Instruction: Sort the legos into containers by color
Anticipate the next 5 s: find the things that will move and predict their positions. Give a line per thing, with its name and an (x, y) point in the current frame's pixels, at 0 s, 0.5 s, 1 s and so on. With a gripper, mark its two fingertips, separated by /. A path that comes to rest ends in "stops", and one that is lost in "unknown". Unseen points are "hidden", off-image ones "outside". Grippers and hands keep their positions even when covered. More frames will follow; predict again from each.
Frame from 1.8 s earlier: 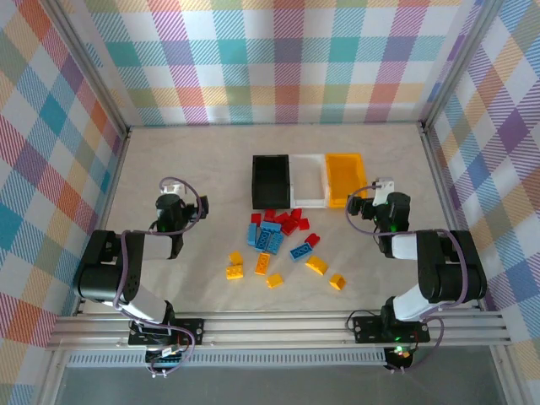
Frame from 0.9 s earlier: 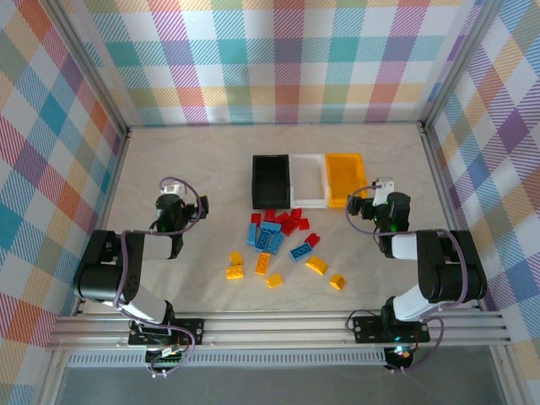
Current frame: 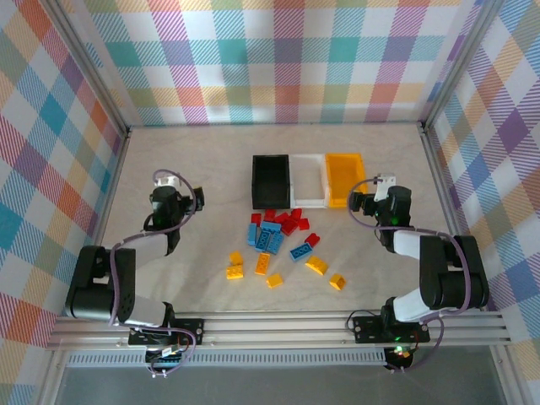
robot's left gripper: (165, 193)/(194, 189) (159, 198)/(188, 189) (163, 192)/(189, 178) (218, 204)/(247, 201) (232, 215)/(260, 215) (230, 219)/(259, 218) (230, 219)/(258, 219) (227, 221)/(256, 221) (223, 223)/(251, 223) stops
robot's right gripper: (355, 191)/(382, 191) (349, 184)/(377, 182) (331, 182)/(357, 182) (314, 234)/(339, 236) (310, 253)/(334, 252) (303, 256)/(327, 256) (300, 260)/(323, 259) (299, 273)/(319, 269) (305, 273)/(321, 268) (310, 272)/(321, 268) (313, 266)/(322, 264)

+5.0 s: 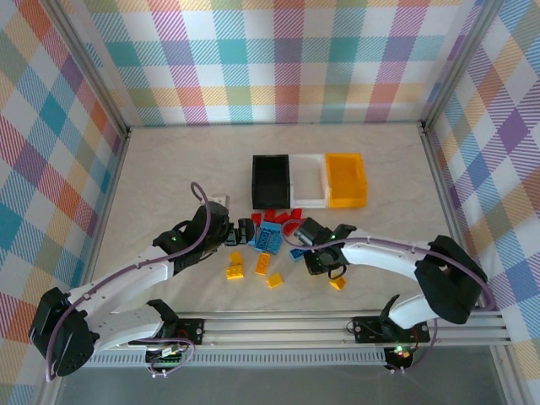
joined black, white and yellow bins: (309, 181) (309, 181) (309, 181) (309, 181) (309, 181) (309, 181) (305, 175) (303, 202) (300, 205) (292, 192) (287, 182)
robot's left gripper: (219, 225)/(248, 225) (219, 225)/(248, 225) (219, 225)/(248, 225) (218, 224)/(247, 223) (218, 226)/(246, 225) (216, 226)/(244, 225) (212, 227)/(241, 225) (218, 227)/(246, 226) (218, 235)/(245, 233) (222, 223)/(249, 221) (225, 216)/(252, 213)
robot's right gripper: (313, 266)/(322, 263) (313, 251)/(322, 249) (323, 209)/(333, 209) (331, 180)/(340, 182) (339, 177)/(347, 179) (336, 172)/(344, 175) (332, 179)/(344, 182) (330, 199)/(346, 201) (326, 214)/(338, 217) (320, 203)/(337, 205) (305, 181)/(321, 183)

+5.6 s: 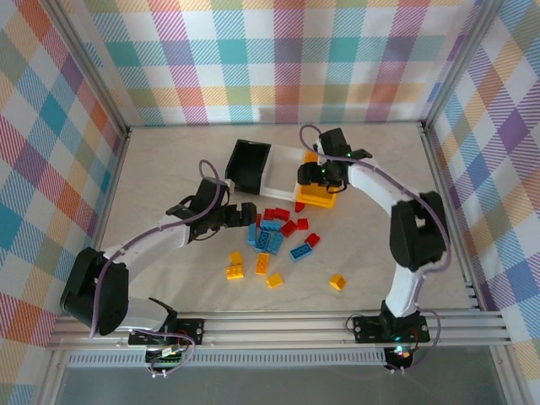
small sloped yellow brick: (337, 282) (337, 282) (337, 282) (335, 283) (333, 284) hidden hidden hidden hidden (321, 179) (321, 179)
robot's left gripper: (225, 215)/(251, 212) (226, 220)/(253, 217) (229, 221)/(256, 219) (227, 226)/(253, 224) (226, 230)/(252, 227) (226, 230)/(252, 227) (224, 232)/(250, 230) (217, 233)/(245, 232) (218, 235)/(245, 233) (205, 241)/(232, 235) (201, 243)/(228, 236)
robot's right gripper: (302, 179)/(320, 180) (314, 243)/(336, 242) (325, 277)/(348, 278) (321, 279)/(342, 280) (322, 284)/(339, 284) (329, 281)/(338, 280) (314, 191)/(323, 192) (313, 173)/(326, 174) (289, 217)/(306, 213) (273, 288)/(293, 276) (264, 285)/(283, 275)

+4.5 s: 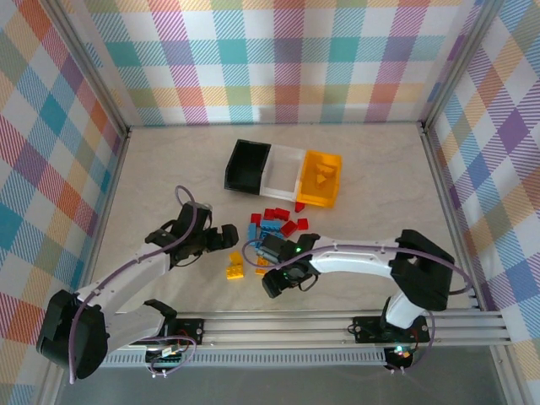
robot's right gripper: (273, 288)/(293, 276) (264, 285)/(283, 275) (270, 282)/(283, 274) (291, 232)/(306, 228) (311, 168)/(325, 168) (292, 196)/(307, 193) (278, 291)/(293, 281) (272, 288)/(290, 277) (272, 284)/(285, 276) (276, 279)/(286, 272) (307, 190)/(319, 188)

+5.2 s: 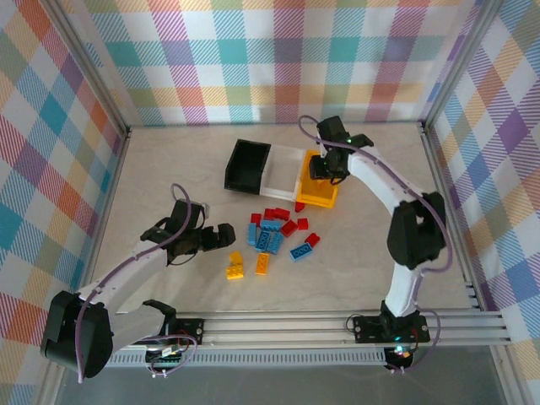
robot's left gripper: (203, 242)/(230, 235) (205, 242)/(231, 236) (220, 254)/(246, 252) (221, 257)/(243, 255) (227, 255)/(243, 255) (228, 255)/(237, 255) (228, 253)/(243, 253) (228, 258)/(245, 259) (231, 256)/(242, 257) (233, 252)/(243, 253) (266, 185)/(276, 187)
robot's right gripper: (315, 174)/(327, 173) (310, 173)/(326, 171) (281, 225)/(299, 219) (276, 257)/(294, 250) (275, 258)/(293, 251) (276, 259)/(294, 252) (275, 258)/(293, 251) (274, 258)/(293, 251) (278, 261)/(296, 254) (279, 259)/(298, 252) (305, 242)/(325, 238)

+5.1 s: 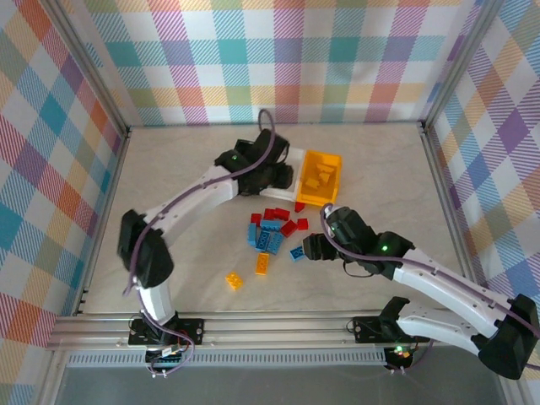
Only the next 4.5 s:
robot's left gripper: (276, 176)/(286, 177) (319, 166)/(328, 168) (316, 163)/(335, 167) (285, 165)/(309, 171) (240, 192)/(266, 199) (229, 200)/(256, 206) (227, 201)/(254, 206) (220, 206)/(247, 210) (218, 208)/(245, 211) (208, 211)/(236, 211)
robot's right gripper: (307, 244)/(326, 240) (314, 248)/(333, 245) (315, 255)/(336, 251) (296, 254)/(320, 252) (286, 246)/(312, 245) (286, 247)/(311, 245) (281, 257)/(306, 252) (283, 260)/(307, 254) (288, 257)/(306, 252) (280, 193)/(300, 190)

